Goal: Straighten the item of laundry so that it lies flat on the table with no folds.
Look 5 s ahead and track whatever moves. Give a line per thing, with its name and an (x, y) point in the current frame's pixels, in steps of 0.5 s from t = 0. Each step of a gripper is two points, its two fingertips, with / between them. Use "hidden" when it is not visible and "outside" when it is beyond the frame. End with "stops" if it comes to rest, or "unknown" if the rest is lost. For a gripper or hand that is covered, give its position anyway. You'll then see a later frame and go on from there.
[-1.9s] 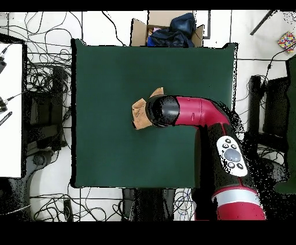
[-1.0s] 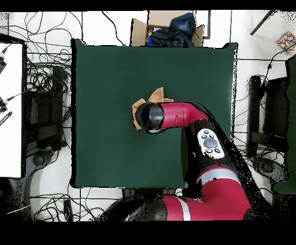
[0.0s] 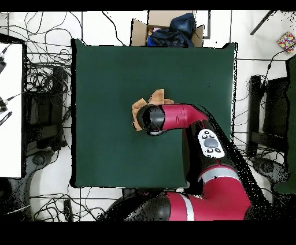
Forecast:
gripper: (149, 121)/(157, 119) (151, 121)/(159, 119) (163, 119)/(171, 118) (168, 117)/(176, 116) (168, 115)/(177, 114) (169, 114)/(177, 113) (164, 114)/(172, 113) (161, 108)/(169, 106) (161, 106)/(169, 105) (163, 106)/(168, 105) (166, 106)/(166, 106)

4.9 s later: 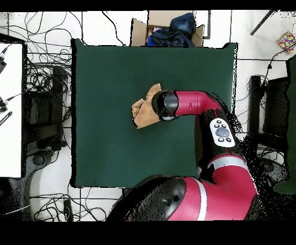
tan towel: (150, 106) (150, 106) (149, 107) (149, 107) (149, 106) (148, 105) (148, 105) (147, 106) (145, 106) (141, 107) (139, 108)
gripper: (165, 106)/(165, 106) (167, 106)/(167, 106) (164, 107)/(172, 106) (164, 107)/(172, 106) (162, 105)/(170, 104) (162, 103)/(169, 102) (160, 102)/(168, 102) (159, 103)/(166, 101) (157, 102)/(157, 102) (152, 101)/(152, 101) (150, 101)/(150, 101)

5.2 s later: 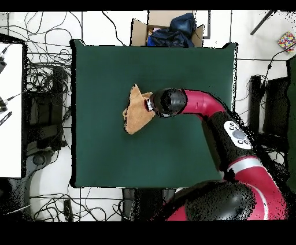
gripper: (149, 102)/(149, 102) (147, 101)/(147, 101) (148, 100)/(148, 100) (150, 101)/(150, 101) (148, 106)/(156, 102) (149, 107)/(157, 103) (147, 107)/(155, 103) (138, 104)/(145, 100) stops

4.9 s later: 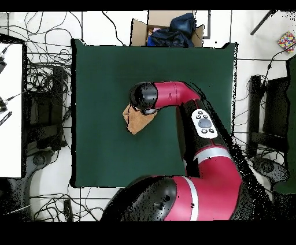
gripper: (139, 104)/(146, 100) (142, 101)/(149, 97) (145, 95)/(152, 91) (146, 92)/(153, 88) (146, 92)/(153, 88) (144, 86)/(152, 83) (141, 82)/(149, 78) (139, 81)/(147, 77) (137, 80)/(145, 77) (137, 81)/(145, 78) (138, 84)/(146, 81)

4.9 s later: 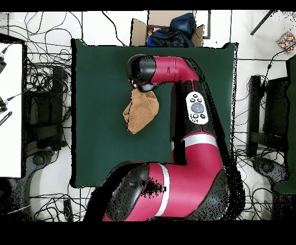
gripper: (138, 83)/(146, 80) (136, 86)/(144, 82) (131, 86)/(139, 83) (131, 86)/(139, 82) (131, 86)/(139, 83) (131, 84)/(139, 81) (132, 88)/(140, 85) (134, 90)/(142, 87) (135, 90)/(143, 87) (133, 91)/(141, 89) (132, 94)/(139, 92)

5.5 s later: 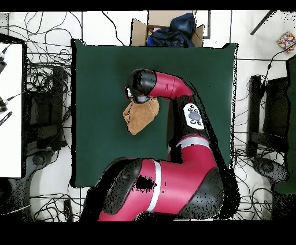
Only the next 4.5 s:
tan towel: (141, 111) (141, 111) (140, 111) (140, 111) (141, 107) (146, 101) (150, 101) (148, 96) (145, 90) (158, 84)
gripper: (131, 94)/(138, 92) (134, 93)/(134, 93) (134, 93)/(134, 93) (135, 94)/(135, 94) (142, 90)/(142, 90) (148, 87)/(148, 87) (152, 85)/(152, 85) (153, 90)/(153, 90) (157, 81)/(157, 81) (166, 63)/(166, 63)

